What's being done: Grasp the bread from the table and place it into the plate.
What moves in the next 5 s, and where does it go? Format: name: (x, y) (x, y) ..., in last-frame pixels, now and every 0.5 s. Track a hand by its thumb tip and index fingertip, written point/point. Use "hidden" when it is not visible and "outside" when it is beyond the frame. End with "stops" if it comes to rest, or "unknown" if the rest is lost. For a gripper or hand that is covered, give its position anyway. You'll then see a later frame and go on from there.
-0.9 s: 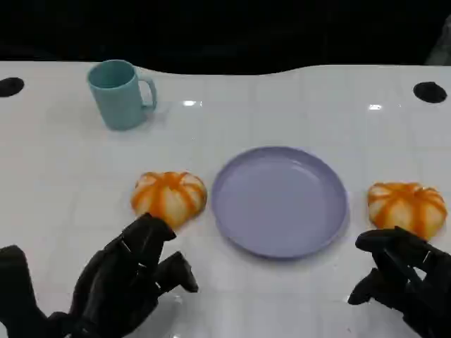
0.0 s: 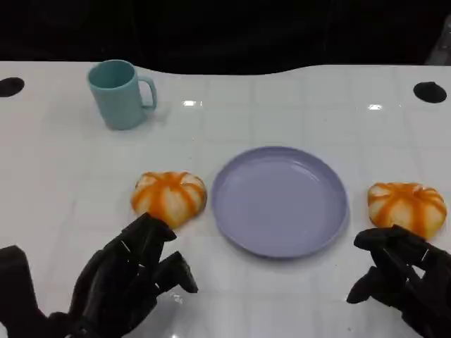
orange striped bread bun: (169, 199) (169, 199) (169, 199) (169, 199) (169, 199) (169, 199) (171, 198) (175, 167) (180, 128) (255, 139) (285, 164)
hand on the left: (195, 290)/(174, 237) (185, 220)/(199, 192) (173, 226)/(190, 155) (174, 221)/(191, 155) (176, 217)/(192, 154) (174, 221)/(190, 170) (176, 219)/(190, 171) (182, 188)/(190, 144) (189, 150)/(190, 111) (250, 162)/(268, 124) (273, 186)/(300, 152)

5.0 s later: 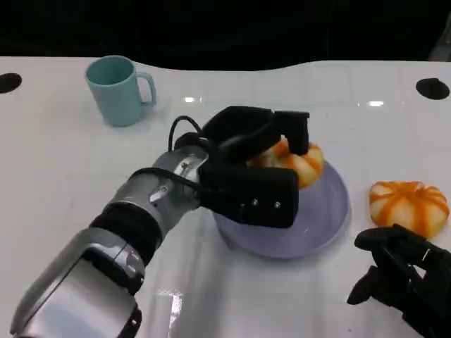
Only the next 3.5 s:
orange striped bread bun: (285, 164) (272, 184) (268, 196) (268, 204) (269, 211) stops
hand on the left: (273, 186)/(300, 152) (260, 198)/(296, 150) (251, 195)/(279, 141) (243, 183)/(252, 128) (236, 171)/(225, 115) (224, 216)/(207, 161) (211, 261)/(189, 208) (204, 288)/(178, 236)

